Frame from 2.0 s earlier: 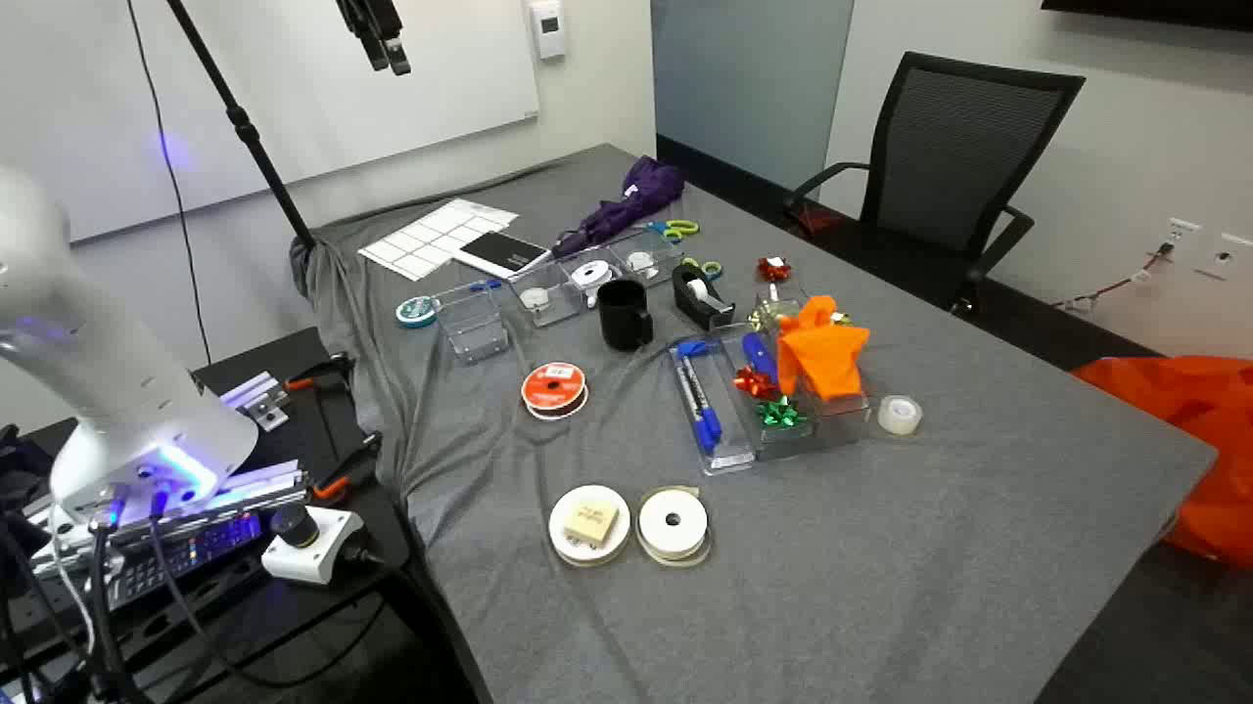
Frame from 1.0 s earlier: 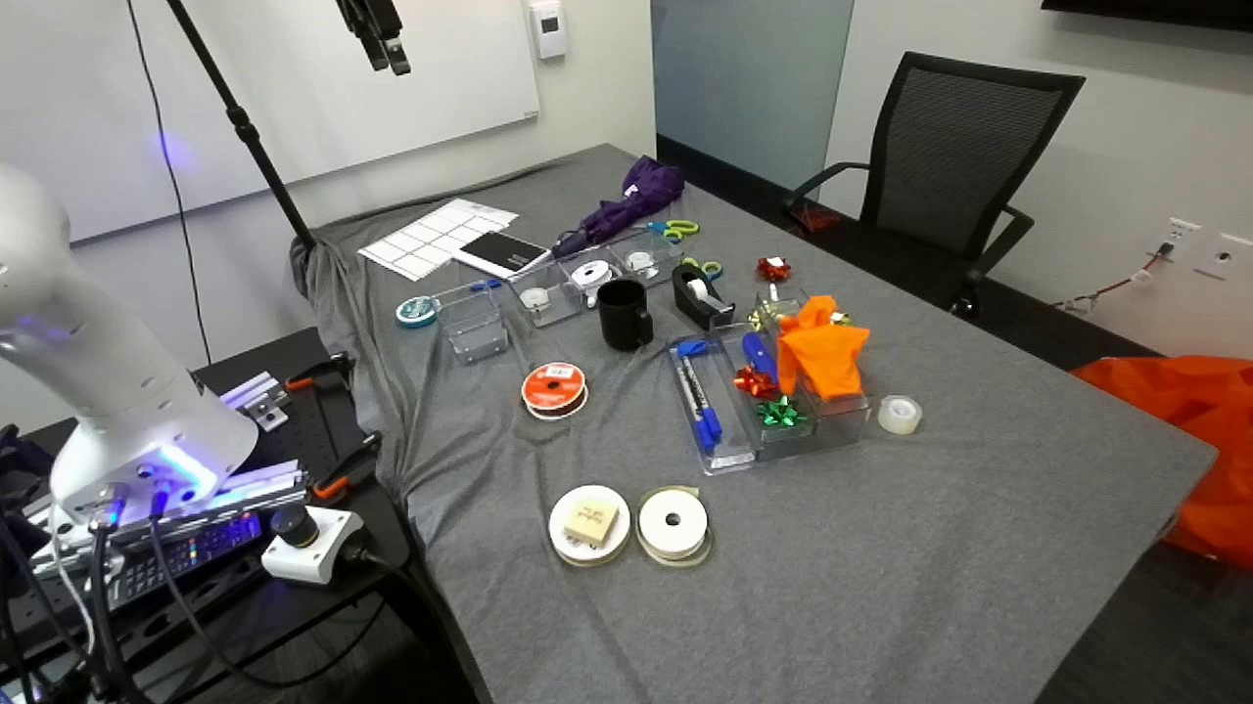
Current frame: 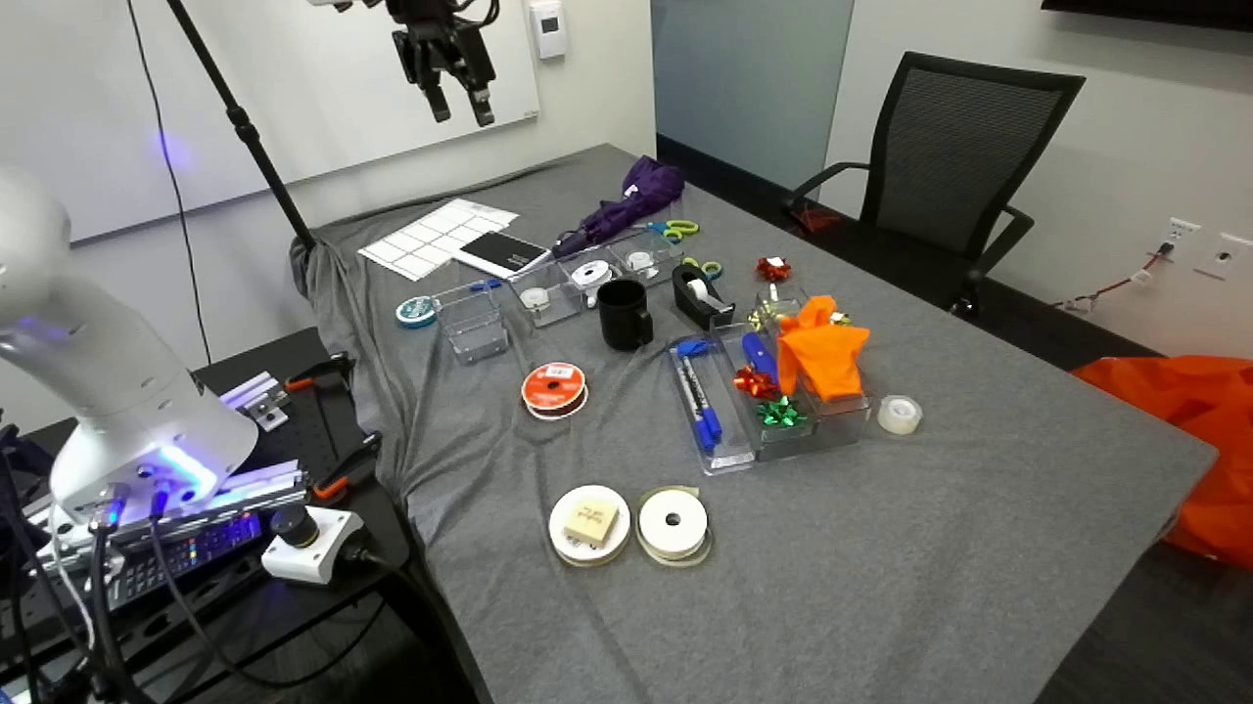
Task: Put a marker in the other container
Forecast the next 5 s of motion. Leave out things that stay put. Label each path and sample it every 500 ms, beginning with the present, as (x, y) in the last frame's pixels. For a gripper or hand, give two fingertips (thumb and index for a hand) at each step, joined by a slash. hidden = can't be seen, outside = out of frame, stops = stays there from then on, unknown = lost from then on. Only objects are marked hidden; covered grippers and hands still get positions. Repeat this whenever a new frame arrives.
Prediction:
gripper: (486, 119)/(446, 117) (564, 163)/(509, 164) (583, 194)/(526, 196) (597, 207)/(537, 211) (645, 265)/(582, 273) (688, 305)/(626, 319) (722, 332)/(662, 349) (725, 334)/(665, 351) (714, 362)/(671, 373) (710, 377)/(699, 380) (715, 396)/(714, 396)

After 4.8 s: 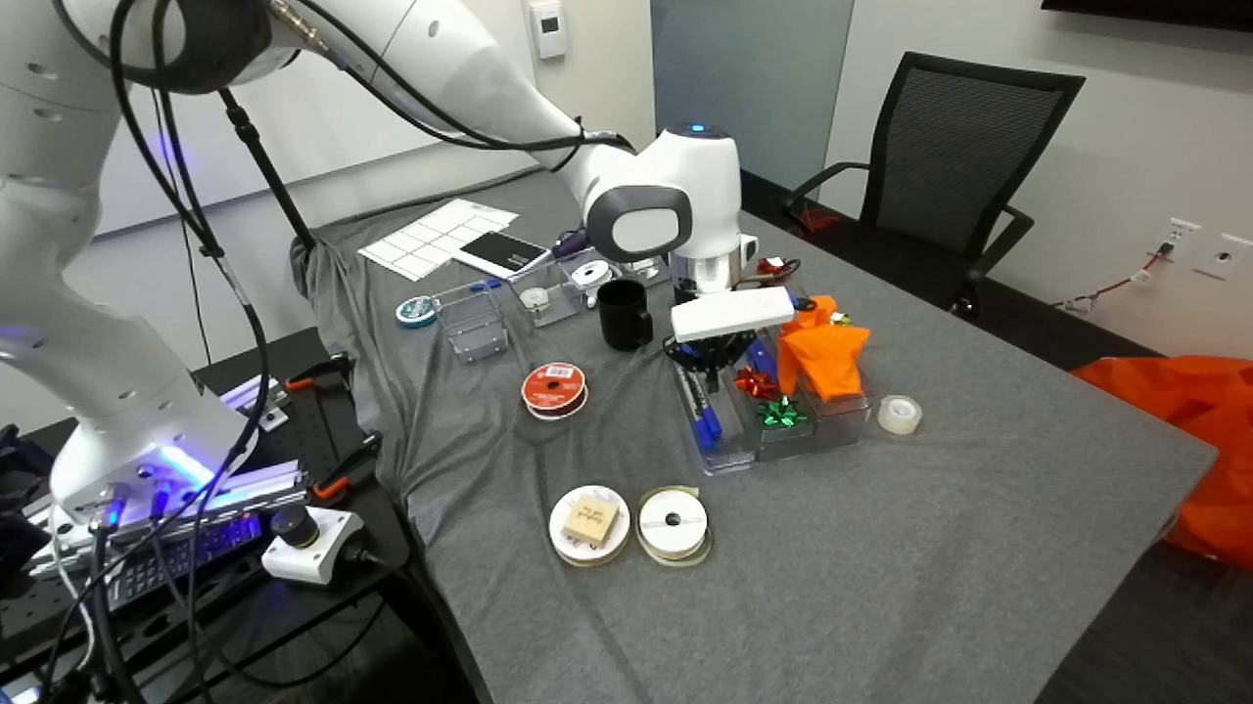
gripper: (713, 388)/(712, 388) (715, 403)/(714, 403) (717, 406)/(717, 406) (716, 405)/(715, 405) (717, 405)/(712, 406) (721, 408)/(703, 412) (712, 410)/(711, 411) (721, 409)/(701, 414) (717, 411)/(711, 412) (732, 412)/(712, 416) (731, 411)/(730, 412)

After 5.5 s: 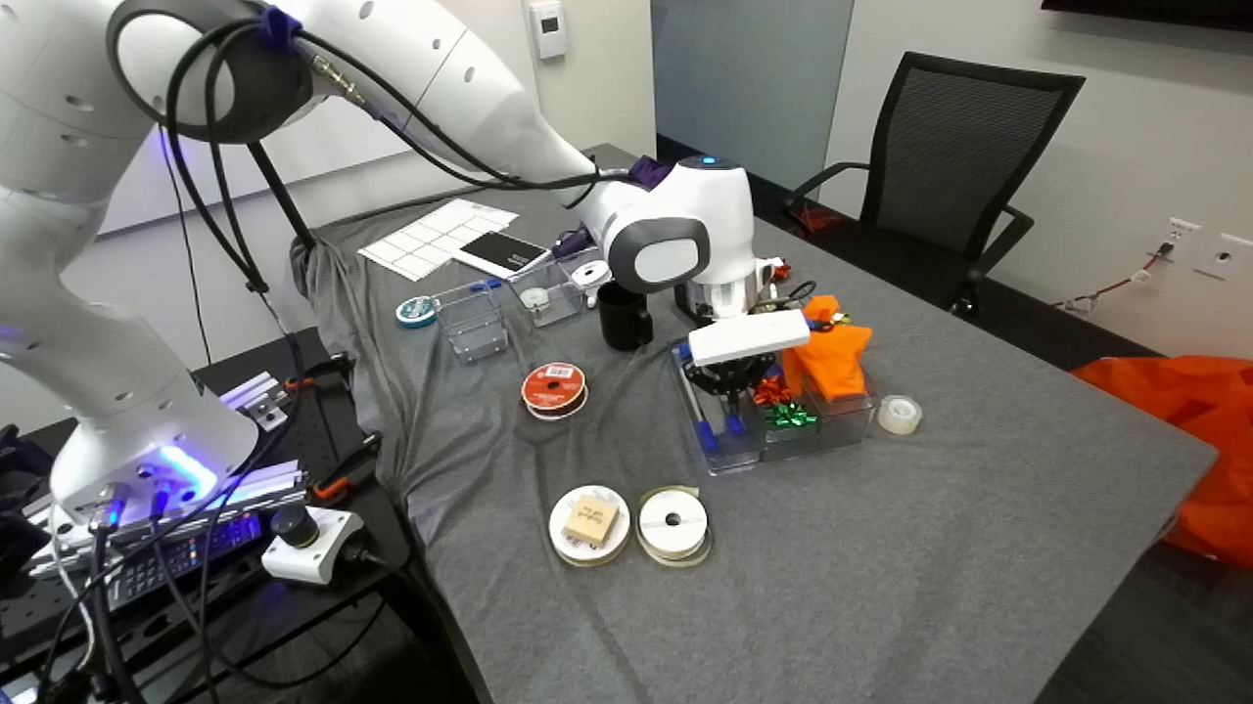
blue-capped marker: (693, 401) (693, 401) (687, 404) (677, 408) (667, 413) stops
blue-capped marker: (724, 395) (724, 395) (714, 399) (702, 404) (691, 407) stops
large clear organizer tray: (771, 395) (771, 395) (761, 398) (752, 401) (746, 403) stops
orange cloth: (826, 350) (826, 350) (817, 356) (807, 361) (799, 364) (796, 365) (793, 366) stops
green gift bow: (791, 415) (791, 415) (779, 419) (766, 424) (755, 428) (753, 429) stops
red gift bow: (771, 391) (771, 391) (761, 396) (749, 400) (738, 403) (736, 404) stops
gripper: (735, 411)/(734, 411) (734, 412)/(733, 412) (716, 421)/(716, 422) (696, 436)/(695, 436) (684, 439)/(683, 439) (684, 436)/(684, 436) (681, 433)/(679, 433) (692, 428)/(666, 436) (679, 434)/(675, 435) (683, 437)/(665, 442) (678, 436)/(677, 436)

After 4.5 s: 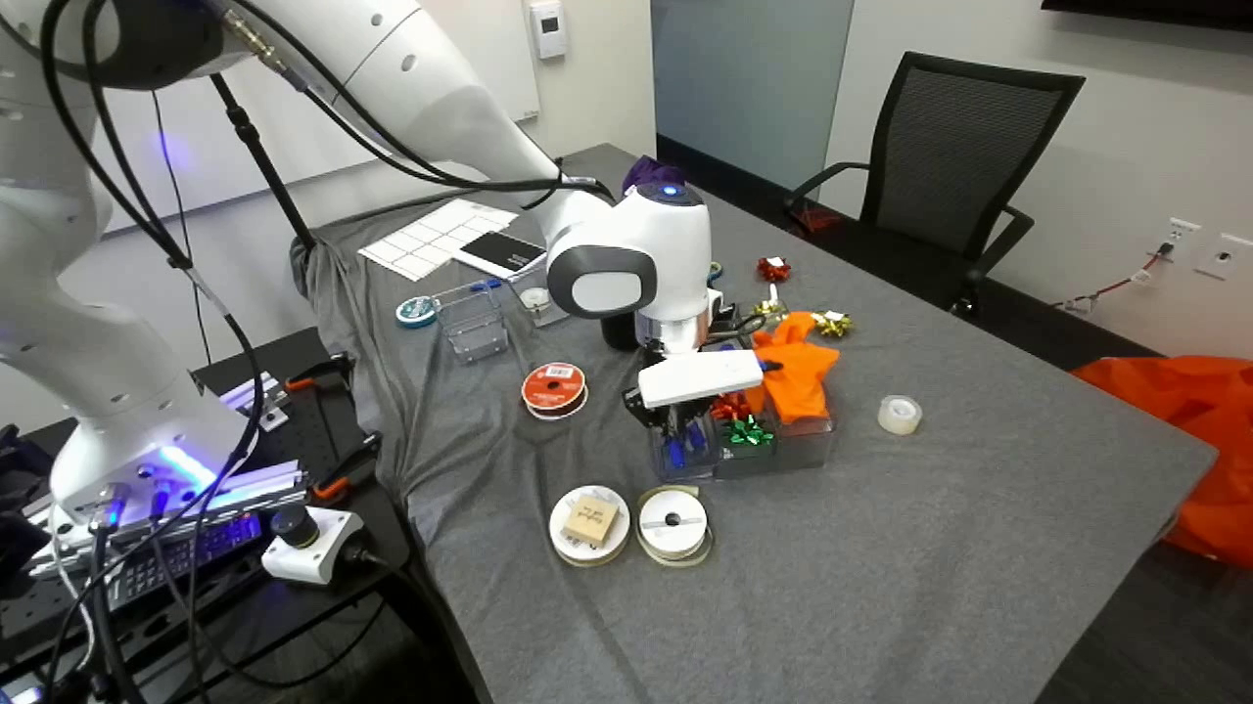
blue-capped marker: (668, 417) (669, 417) (668, 417) (665, 408) (662, 399) (639, 373) (619, 354) (613, 352) (587, 336) (543, 306) (499, 276)
gripper: (681, 438)/(666, 442) (678, 436)/(677, 436) (683, 440)/(663, 444) (680, 442)/(667, 445) (677, 432)/(664, 434) (661, 400)/(647, 405) (637, 366)/(625, 372) (636, 370)/(624, 376) (611, 362)/(600, 367) (569, 337)/(558, 342) (527, 296)/(516, 300)

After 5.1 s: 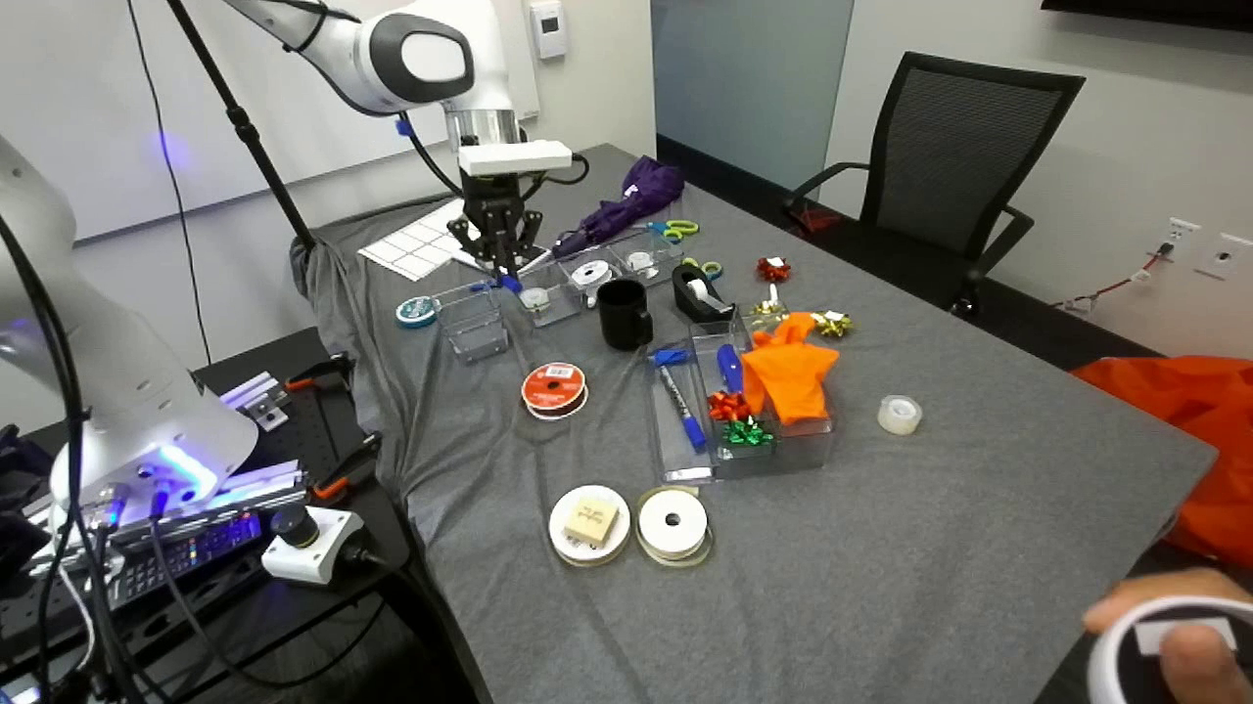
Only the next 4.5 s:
blue-capped marker: (488, 268) (485, 269) (482, 269) (476, 271) (462, 275) (478, 288) (481, 302) (476, 311) stops
human hand: (1182, 634)/(1089, 622) outside outside outside (940, 677)/(873, 694) outside outside outside outside outside
gripper: (516, 283)/(504, 286) (494, 247)/(481, 248) (500, 277)/(487, 278) (485, 303)/(473, 303) (467, 298)/(454, 294) (483, 310)/(471, 306) (494, 324)/(473, 317) (512, 317)/(465, 301) (526, 300)/(471, 292) (554, 319)/(499, 332)

